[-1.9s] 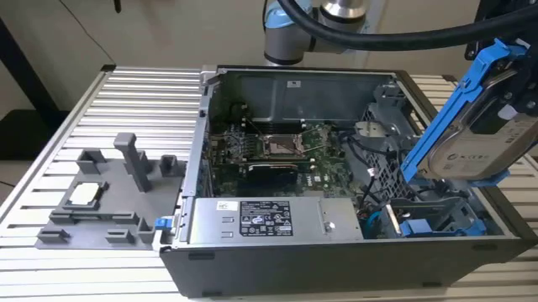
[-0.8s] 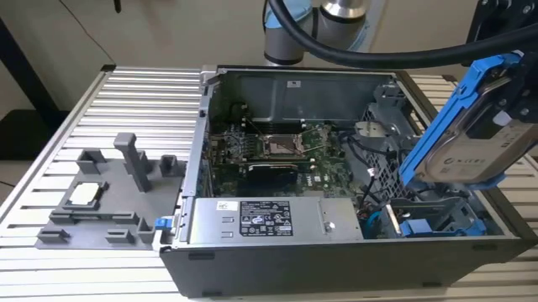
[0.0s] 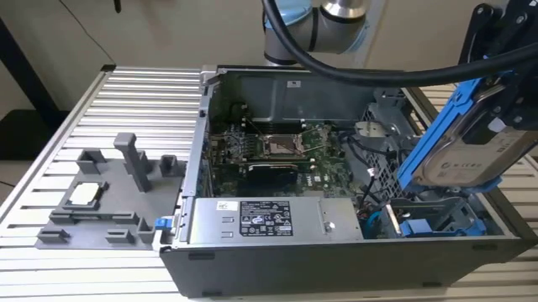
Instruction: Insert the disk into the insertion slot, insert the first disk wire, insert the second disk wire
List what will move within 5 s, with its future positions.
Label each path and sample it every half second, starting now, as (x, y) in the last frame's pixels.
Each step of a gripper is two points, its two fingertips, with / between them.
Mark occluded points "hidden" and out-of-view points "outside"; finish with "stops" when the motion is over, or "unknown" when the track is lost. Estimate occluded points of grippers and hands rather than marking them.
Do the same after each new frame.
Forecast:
hard disk in blue caddy: (477, 137) (476, 140) (474, 142) (472, 145) (471, 147) (470, 150) (468, 153) (467, 156) (465, 159) (463, 162) (462, 165)
gripper: (460, 125)/(473, 140) (458, 128)/(471, 143) (457, 130)/(470, 146) (456, 132)/(469, 148) (455, 134)/(468, 150) (454, 136)/(467, 152) (452, 140)/(465, 155) (451, 143)/(464, 159) (450, 148)/(463, 163) (448, 152)/(460, 168) (447, 156)/(459, 171)

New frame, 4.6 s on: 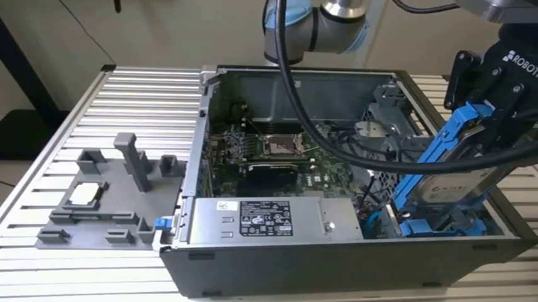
hard disk in blue caddy: (463, 163) (462, 166) (460, 169) (459, 172) (457, 174) (455, 177) (453, 179) (451, 181) (449, 183) (448, 185) (447, 187)
gripper: (448, 153)/(460, 168) (446, 157)/(458, 172) (446, 161)/(457, 177) (446, 165)/(457, 180) (445, 167)/(457, 182) (443, 168)/(454, 183) (440, 169)/(451, 184) (437, 172)/(448, 187) (434, 176)/(444, 191) (431, 181)/(440, 195) (430, 181)/(440, 196)

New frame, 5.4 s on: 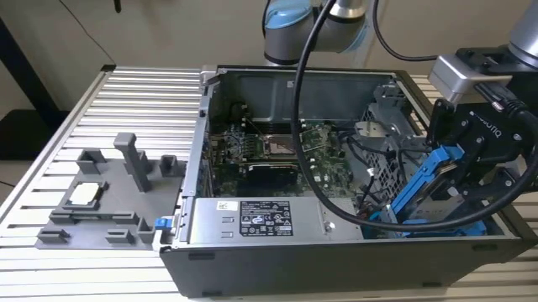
hard disk in blue caddy: (446, 189) (442, 196) (437, 204) (433, 212) (428, 219) stops
gripper: (430, 181)/(440, 196) (429, 179)/(442, 198) (430, 177)/(443, 196) (439, 166)/(453, 185) (445, 159)/(460, 179) (455, 158)/(471, 178) (463, 156)/(479, 176) (457, 152)/(472, 170) (451, 148)/(466, 166) (447, 148)/(461, 165) (444, 147)/(458, 164)

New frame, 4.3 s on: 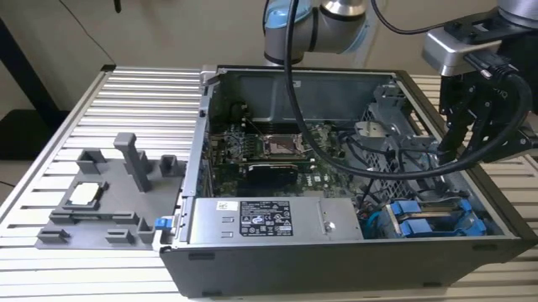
gripper: (448, 148)/(463, 165) (445, 148)/(459, 164) (443, 147)/(457, 164) (440, 147)/(454, 164) (440, 147)/(454, 164) (441, 149)/(453, 162) (445, 153)/(449, 158) (445, 153)/(449, 158) (445, 155)/(449, 160) (447, 157)/(451, 162) (448, 158)/(453, 163)

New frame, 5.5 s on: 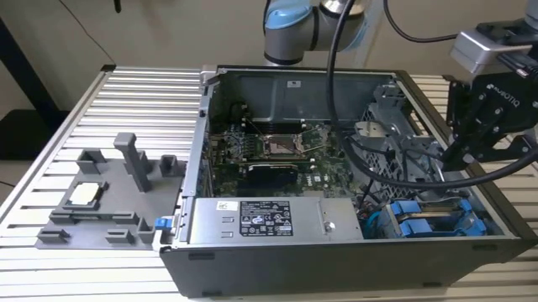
black disk wire: (414, 158) (416, 160) (417, 162) (418, 163) (420, 165) (421, 165) stops
gripper: (449, 161)/(454, 166) (450, 166)/(455, 172) (451, 172)/(455, 177) (450, 177)/(454, 183) (450, 184)/(454, 189) (450, 187)/(454, 192) (448, 186)/(453, 192) (449, 188)/(453, 193) stops

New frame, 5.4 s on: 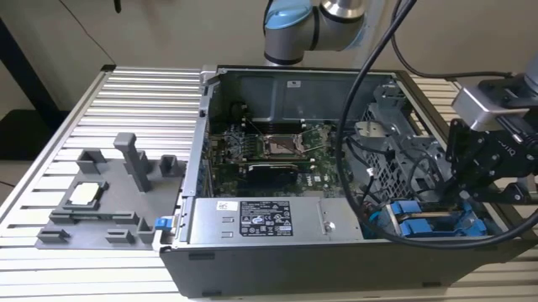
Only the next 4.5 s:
gripper: (447, 192)/(451, 198) (447, 193)/(451, 199) (447, 194)/(451, 199) (446, 195)/(450, 200) (445, 196)/(449, 202) (445, 196)/(448, 202) (444, 193)/(451, 203) (452, 185)/(458, 195) (460, 176)/(467, 186) (468, 167)/(476, 177)

